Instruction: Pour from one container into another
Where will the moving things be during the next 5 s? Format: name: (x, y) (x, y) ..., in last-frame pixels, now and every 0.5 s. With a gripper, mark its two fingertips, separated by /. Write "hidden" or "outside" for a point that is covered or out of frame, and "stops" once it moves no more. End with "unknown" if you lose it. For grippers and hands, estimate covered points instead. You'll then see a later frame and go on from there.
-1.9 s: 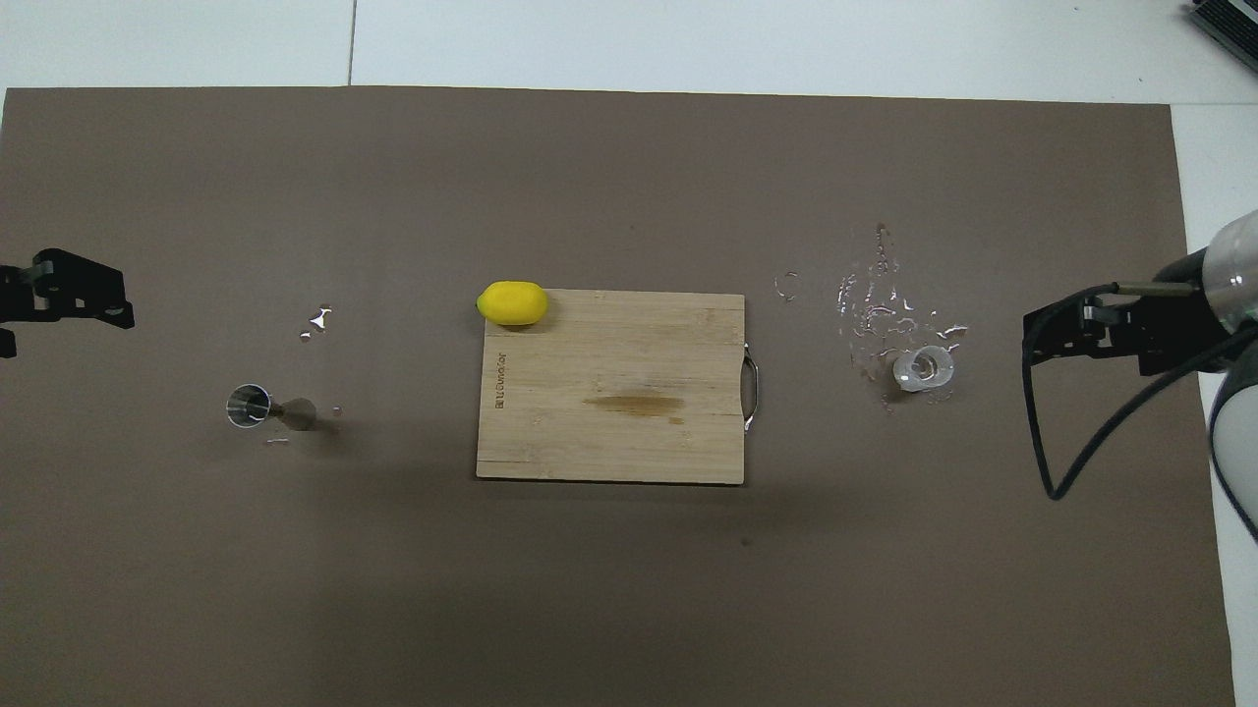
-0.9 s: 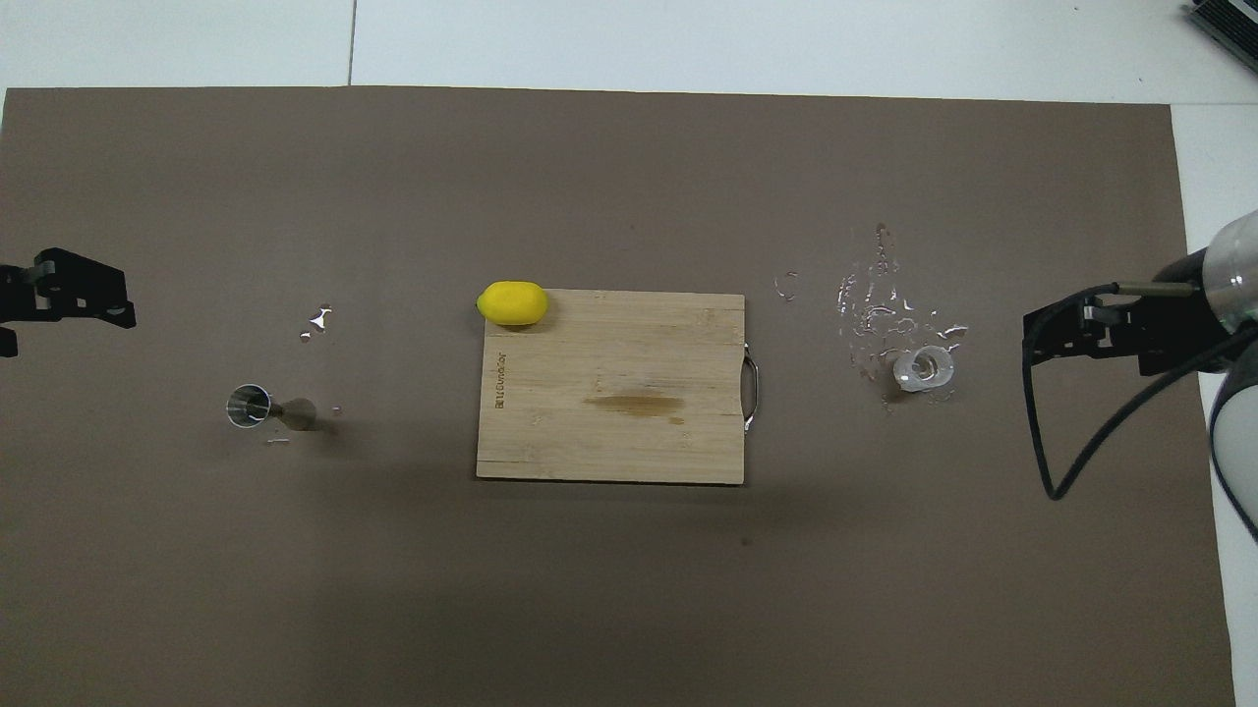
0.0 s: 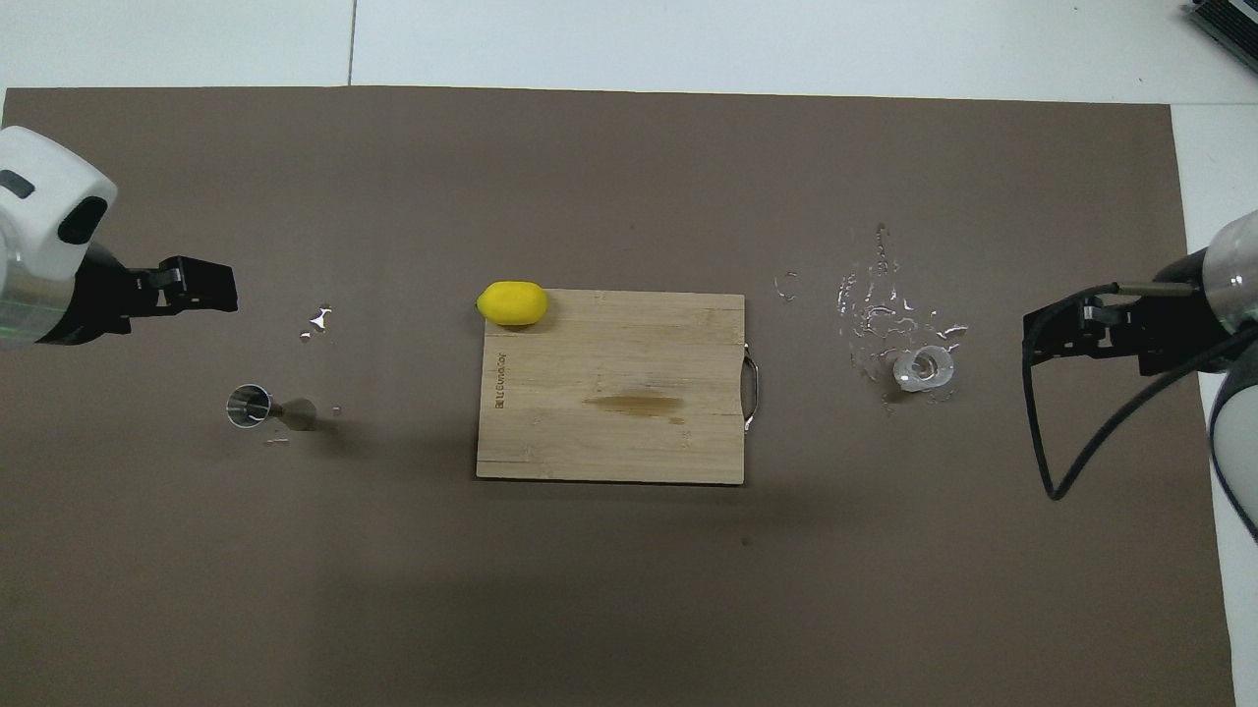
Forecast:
robot's left gripper: (221, 299)/(121, 320) (273, 334)/(184, 352) (298, 331)/(212, 347) (312, 312)/(231, 327) (313, 300)/(231, 314) (296, 313)/(229, 301) (231, 360)/(192, 310) (141, 413)/(128, 342) (172, 417)/(172, 342) (179, 405)/(180, 329) (189, 407)/(191, 329)

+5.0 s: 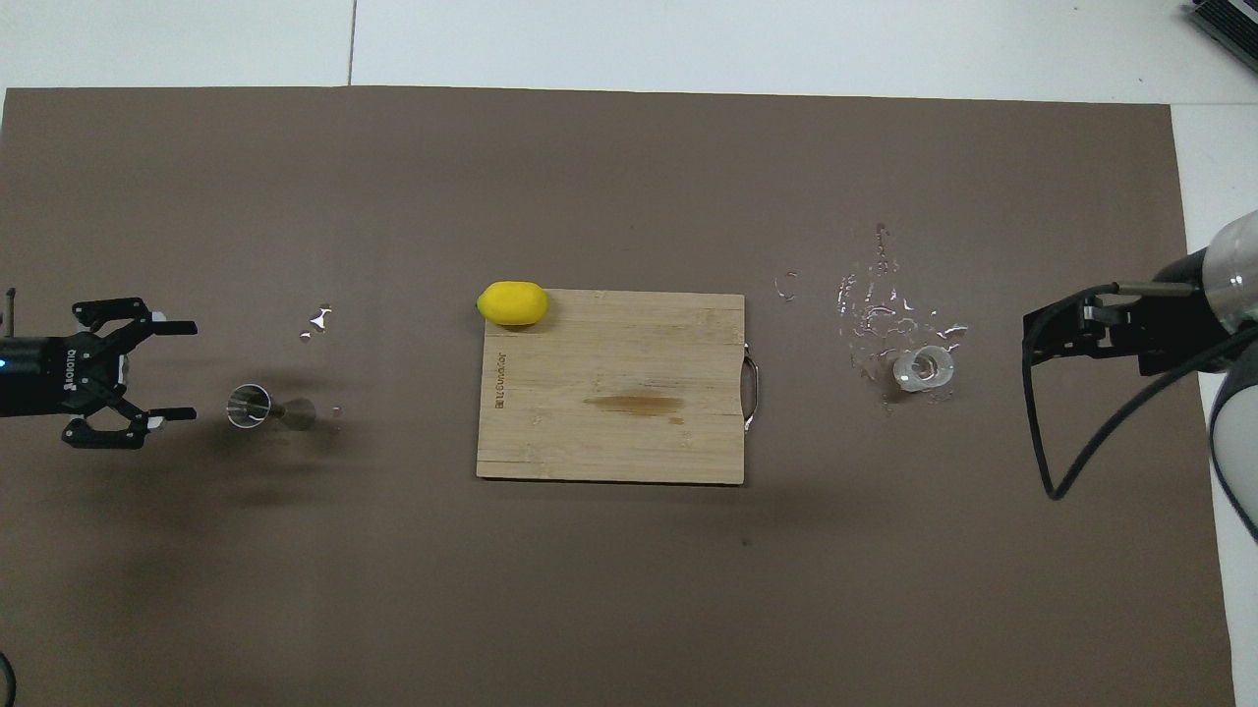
robot's left gripper: (190, 408)/(191, 329) (190, 401)/(194, 322) (186, 399)/(191, 318) (189, 401)/(195, 321) (202, 411)/(212, 332) (198, 405)/(205, 327) (178, 406)/(182, 328) (205, 411)/(210, 338) (220, 415)/(226, 342) (231, 426)/(240, 352) (246, 440)/(257, 366)

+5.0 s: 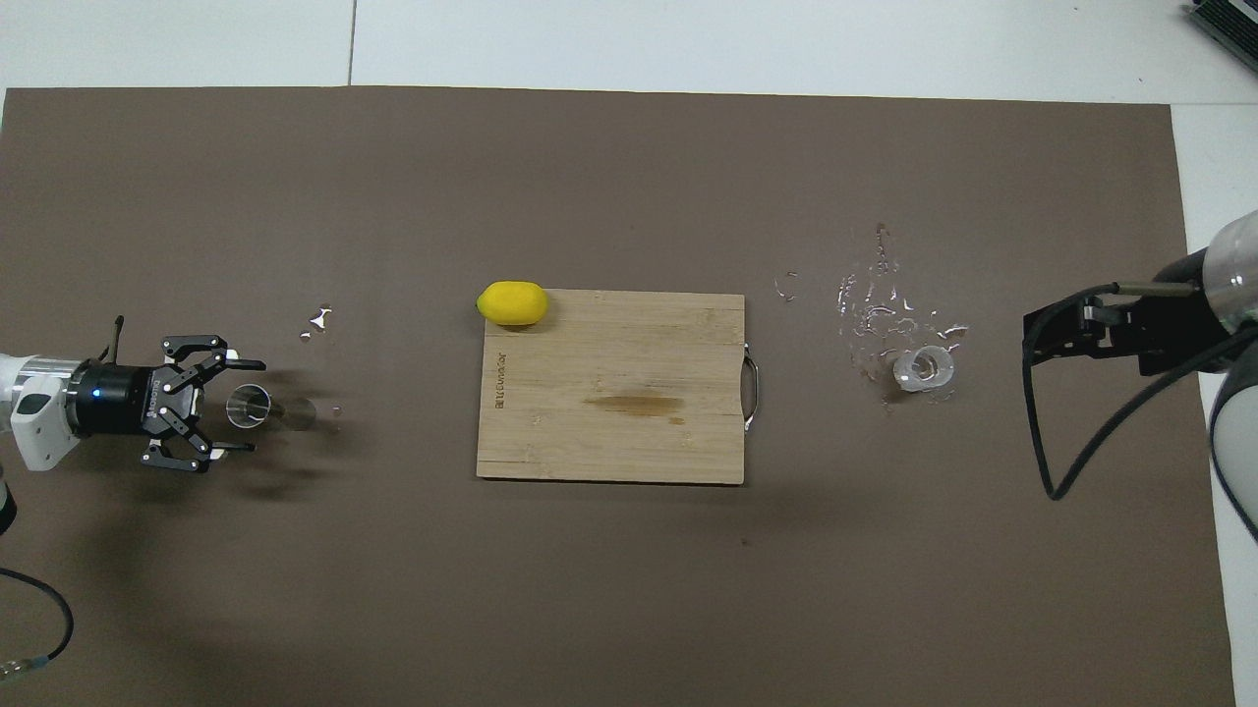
metal jigger: (267, 409) (267, 409) (267, 409) (267, 409) (262, 405) (312, 393) (326, 385) (375, 383) (485, 373) (567, 369) (629, 373)
robot's left gripper: (248, 441)/(259, 367) (258, 445)/(269, 374) (260, 440)/(270, 371) (268, 429)/(274, 381) (279, 421)/(284, 390) (344, 410)/(350, 380) (354, 396)/(358, 377) (415, 393)/(420, 375) (520, 375)/(522, 356) (619, 370)/(618, 350) (685, 372)/(679, 350)

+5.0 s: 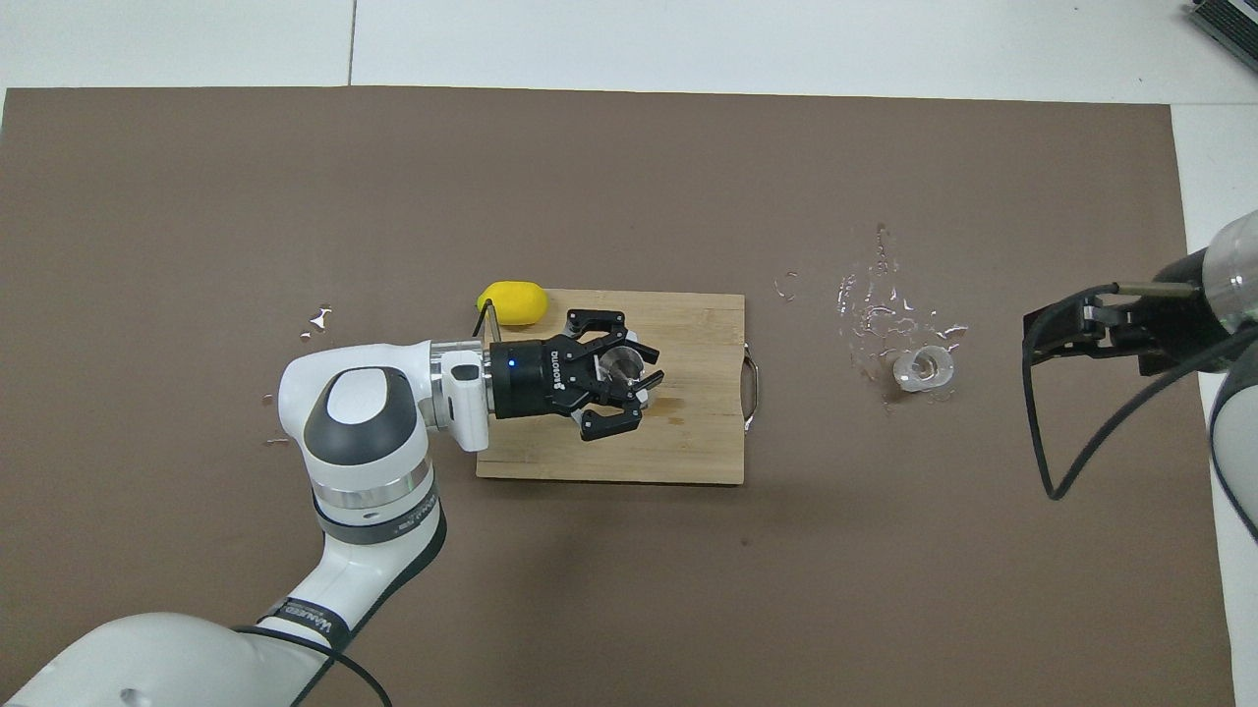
metal jigger: (625, 371) (669, 385) (677, 387) stops
robot's left gripper: (684, 372)/(678, 350) (709, 386)/(701, 364) (714, 384)/(704, 360) (714, 411)/(684, 341) (673, 410)/(644, 340) (575, 418)/(558, 342) (408, 446)/(412, 370) (205, 443)/(214, 366) (74, 430)/(71, 357) (46, 412)/(15, 344) (188, 415)/(109, 393)
robot's right gripper: (1141, 362)/(1031, 353) (1141, 362)/(1031, 353) (1142, 363)/(1032, 353) (1125, 349)/(1024, 334) (1111, 369)/(1023, 311) (1051, 376)/(1006, 301) (1000, 366)/(976, 298) (959, 376)/(939, 314) (939, 396)/(921, 336) (925, 397)/(909, 343) (914, 376)/(905, 340)

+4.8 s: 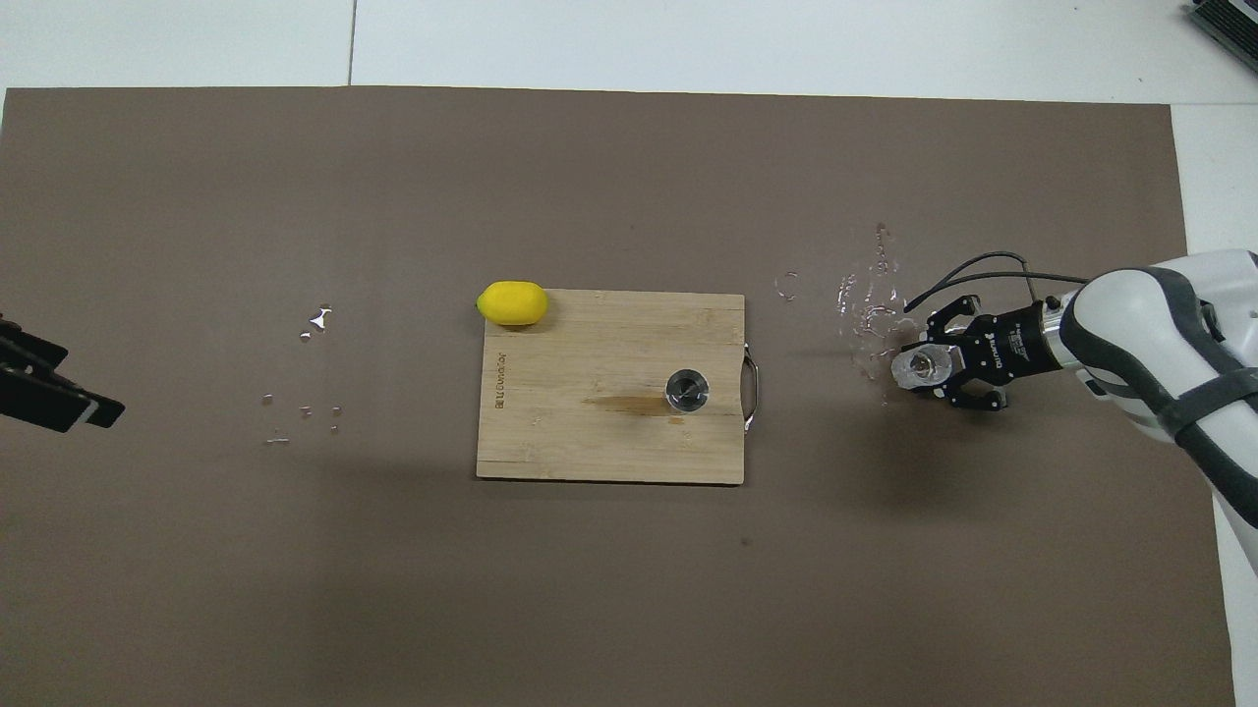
small clear glass: (920, 365) (914, 350) (817, 340) (764, 346) (738, 361) (720, 363) hidden hidden hidden hidden hidden
robot's left gripper: (137, 412)/(74, 370) (251, 391)/(158, 393) (231, 316)/(136, 324) (169, 299)/(74, 315) (144, 302)/(49, 322) (133, 319)/(39, 341) stops
robot's right gripper: (916, 383)/(906, 348) (885, 368)/(877, 330) (807, 364)/(801, 324) (764, 371)/(758, 330) (748, 379)/(738, 337) (737, 376)/(723, 335) (732, 375)/(713, 337) (742, 377)/(720, 340) stops

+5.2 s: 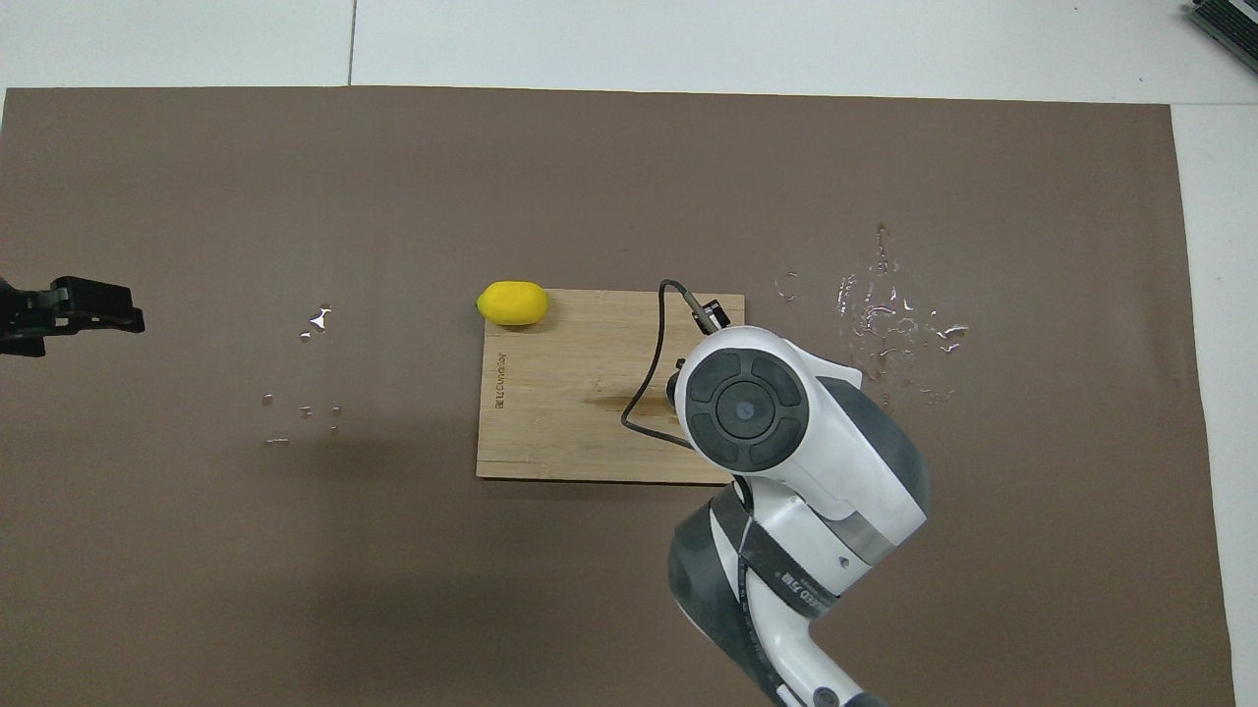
small clear glass: hidden (761, 353) (844, 333) (898, 339) (913, 348) stops
robot's left gripper: (131, 319)/(38, 343) (131, 319)/(38, 343) (133, 319)/(40, 343) (135, 317)/(42, 344) (135, 318)/(43, 345) (144, 315)/(52, 345) (186, 308)/(96, 343) (194, 309)/(102, 341) (89, 334)/outside (69, 349)/outside (78, 346)/outside
robot's right gripper: (751, 380)/(730, 343) (771, 370)/(761, 330) (842, 356)/(837, 317) (890, 363)/(885, 326) (911, 372)/(907, 336) (933, 382)/(925, 315) (973, 375)/(959, 304) (946, 389)/(885, 342) (1017, 334)/(924, 312) (1090, 329)/(982, 323) (1104, 346)/(995, 340)

